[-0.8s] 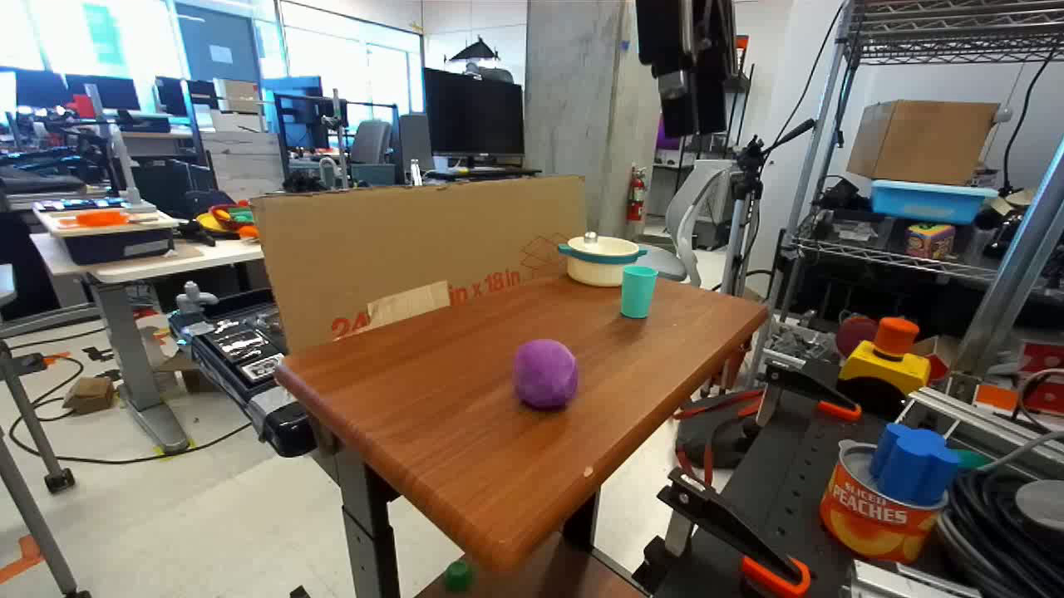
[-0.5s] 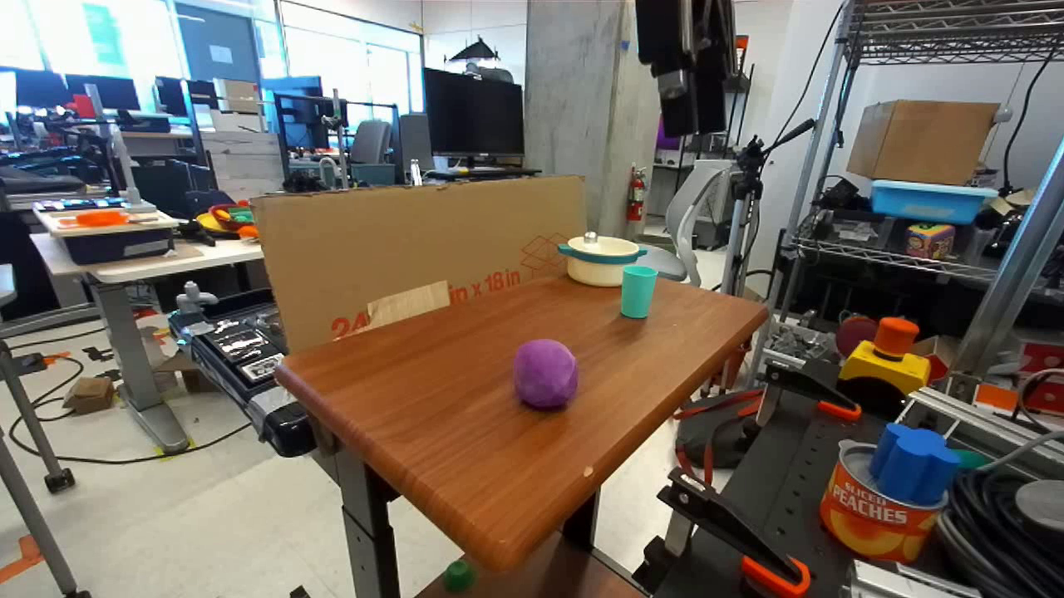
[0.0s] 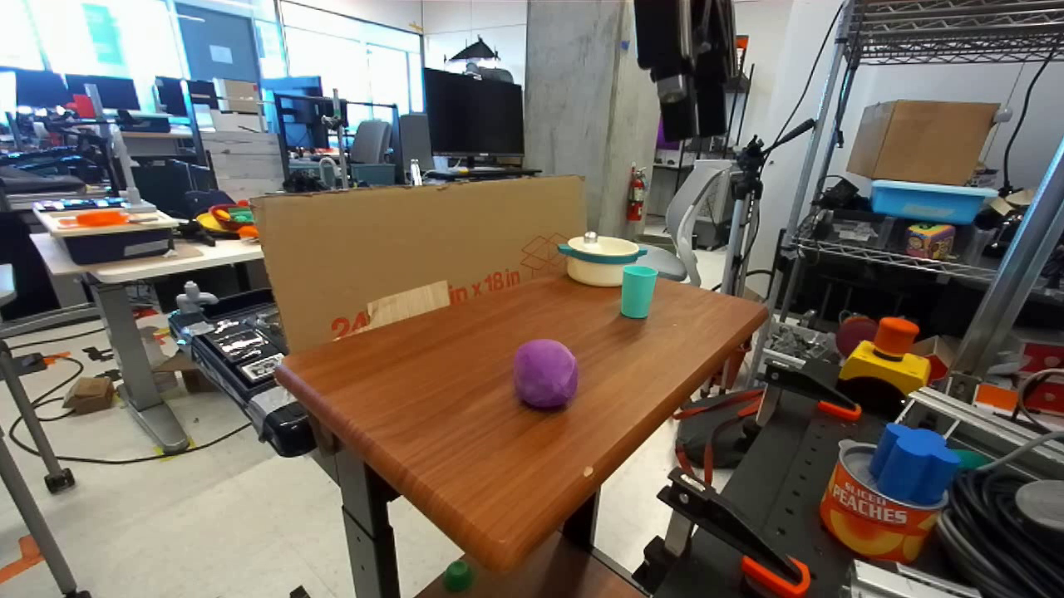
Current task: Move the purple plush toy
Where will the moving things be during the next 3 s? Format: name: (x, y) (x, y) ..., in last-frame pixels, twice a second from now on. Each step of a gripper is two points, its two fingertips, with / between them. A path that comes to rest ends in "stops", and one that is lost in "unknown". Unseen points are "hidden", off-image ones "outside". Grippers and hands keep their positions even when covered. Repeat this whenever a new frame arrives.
purple plush toy: (545, 374) (545, 374) (545, 374) (542, 369) (526, 338) (504, 247) (514, 268)
gripper: (713, 135)/(684, 140) (644, 232)/(599, 252) (586, 324)/(534, 352) (557, 377)/(518, 403) (523, 357)/(505, 365) (503, 264)/(487, 266) (519, 274)/(503, 276)

